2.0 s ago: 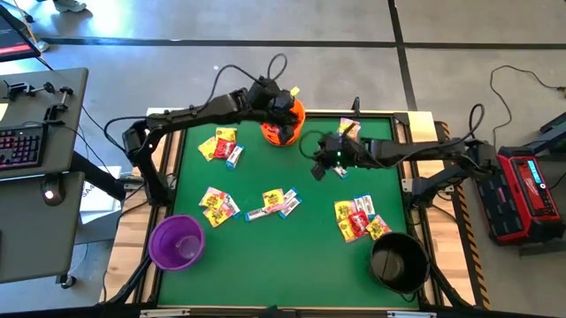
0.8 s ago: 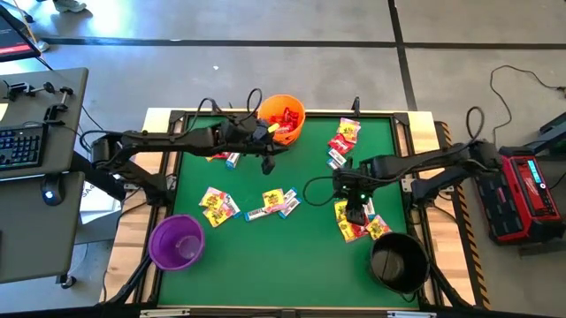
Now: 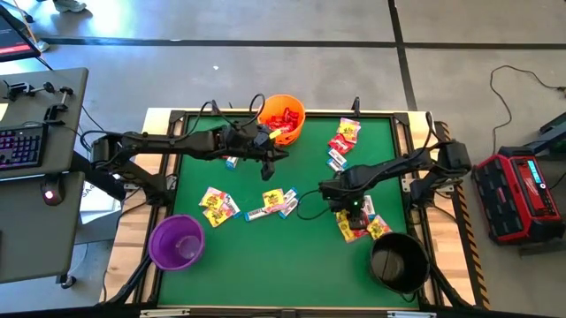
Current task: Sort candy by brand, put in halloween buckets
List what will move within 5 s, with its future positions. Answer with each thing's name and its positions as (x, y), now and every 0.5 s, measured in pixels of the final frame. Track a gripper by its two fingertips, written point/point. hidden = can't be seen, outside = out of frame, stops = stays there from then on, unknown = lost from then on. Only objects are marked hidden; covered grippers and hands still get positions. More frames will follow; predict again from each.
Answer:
red candy packet: (358, 223) (356, 220) (330, 192) (309, 151) (289, 116) stops
robot's left gripper: (288, 154)/(288, 155) (288, 154)/(288, 154) (286, 148)/(286, 149) (270, 138)/(270, 138) (263, 131)/(263, 131) (261, 130)/(261, 130) (257, 132)/(257, 132) (242, 144)/(242, 144) (226, 150)/(229, 151) (218, 153)/(224, 157) (218, 154)/(223, 158)
robot's right gripper: (354, 221)/(352, 214) (349, 215)/(349, 215) (324, 190)/(324, 190) (296, 141)/(296, 141) (291, 110)/(291, 110) (292, 114)/(292, 114) (292, 114)/(296, 112) (322, 120)/(323, 119) (331, 129)/(335, 126) stops

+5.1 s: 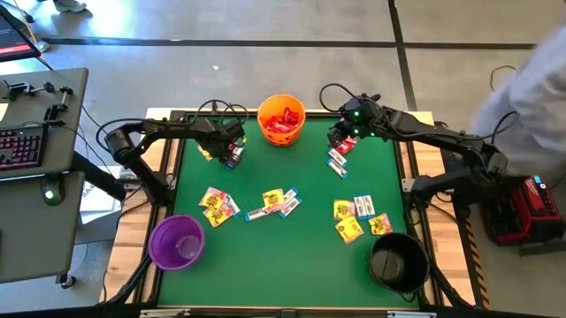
red candy packet: (226, 150) (227, 151) (227, 151) (224, 154) (222, 156) (225, 151) (234, 139) (242, 127) (261, 119) (287, 115) (286, 119)
robot's left gripper: (219, 154)/(223, 158) (222, 158)/(222, 158) (224, 154)/(224, 155) (222, 149)/(224, 157) (216, 152)/(219, 162) (221, 151)/(223, 160) (224, 155)/(224, 155) (234, 140)/(234, 140) (263, 113)/(263, 113) (281, 116)/(281, 116) (282, 125)/(282, 125)

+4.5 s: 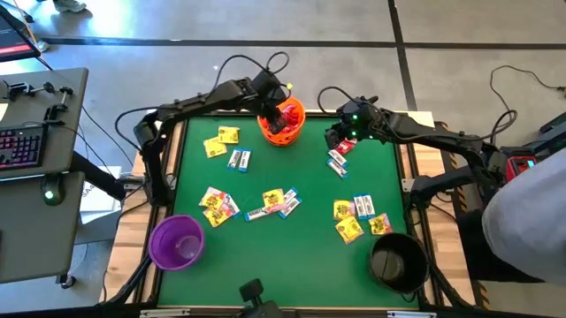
red candy packet: (341, 144) (341, 144) (341, 144) (341, 144) (341, 144) (341, 144) (341, 144) (339, 143) (337, 142) (330, 135) (310, 120)
robot's left gripper: (281, 116)/(281, 116) (282, 125)/(282, 125) (282, 117)/(285, 122) (275, 104)/(276, 104) (259, 119)/(259, 119) (254, 132)/(255, 133) (254, 132)/(255, 132) (254, 131)/(254, 131) (254, 131)/(254, 132) (254, 131)/(254, 132) (252, 127)/(252, 127)
robot's right gripper: (326, 131)/(332, 127) (326, 131)/(332, 128) (331, 137)/(339, 132) (339, 137)/(350, 134) (340, 160)/(351, 161) (340, 158)/(350, 161) (347, 141)/(357, 146) (338, 140)/(346, 147) (339, 143)/(344, 147) (343, 142)/(343, 143) (336, 115)/(336, 115)

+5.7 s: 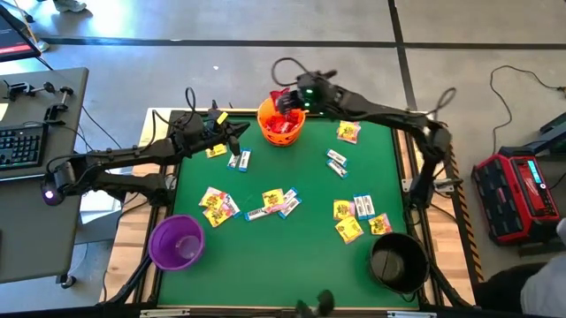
red candy packet: (281, 99) (277, 111) (280, 119) stops
robot's left gripper: (250, 123)/(250, 124) (250, 123)/(250, 123) (250, 124)/(250, 124) (250, 124)/(250, 124) (250, 124)/(250, 124) (252, 129)/(252, 130) (252, 129)/(252, 129) (250, 134)/(250, 134) stops
robot's right gripper: (287, 95)/(287, 95) (284, 115)/(284, 115) (288, 115)/(288, 115) (281, 111)/(285, 109) (274, 101)/(276, 100) (285, 120)/(285, 120) (319, 142)/(319, 142) (326, 151)/(329, 150) (325, 151)/(332, 145) (327, 156)/(332, 151) (329, 149)/(330, 148)

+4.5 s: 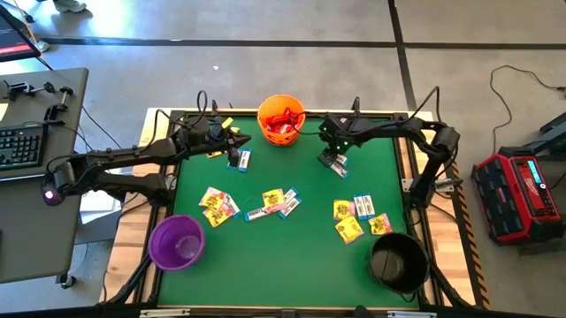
white and blue candy bar: (337, 157) (334, 155) (334, 155) (335, 156) (335, 156) (335, 156) (335, 156) (333, 151) (337, 160) (344, 173) (374, 217)
robot's right gripper: (327, 156)/(332, 151) (329, 149)/(330, 148) (329, 145)/(329, 145) (330, 151)/(333, 149) (330, 154)/(335, 148) (328, 157)/(334, 148) (330, 154)/(332, 151) (327, 149)/(329, 146) (330, 146)/(333, 143) (339, 171)/(343, 168) (381, 225)/(386, 223)

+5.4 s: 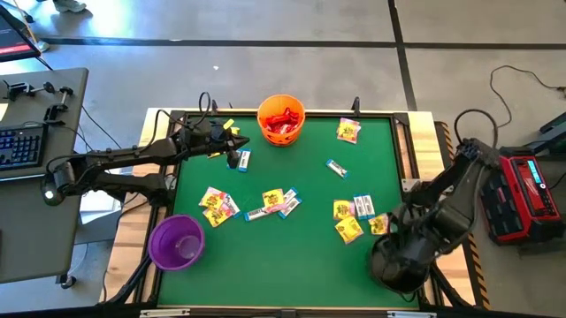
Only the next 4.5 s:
robot's left gripper: (249, 140)/(250, 140) (249, 140)/(249, 140) (249, 141)/(249, 141) (249, 141)/(249, 141) (249, 140)/(249, 141) (249, 141)/(249, 141) (241, 151)/(241, 151) (229, 157)/(234, 160) (223, 160)/(234, 164) (228, 161)/(239, 166)
robot's right gripper: (396, 244)/(401, 241) (394, 248)/(398, 245) (389, 254)/(393, 250) (387, 260)/(392, 254) (391, 265)/(396, 258) (382, 236)/(382, 236) (348, 192)/(348, 192) (323, 187)/(323, 187) (321, 182)/(321, 182) (321, 181)/(321, 181)

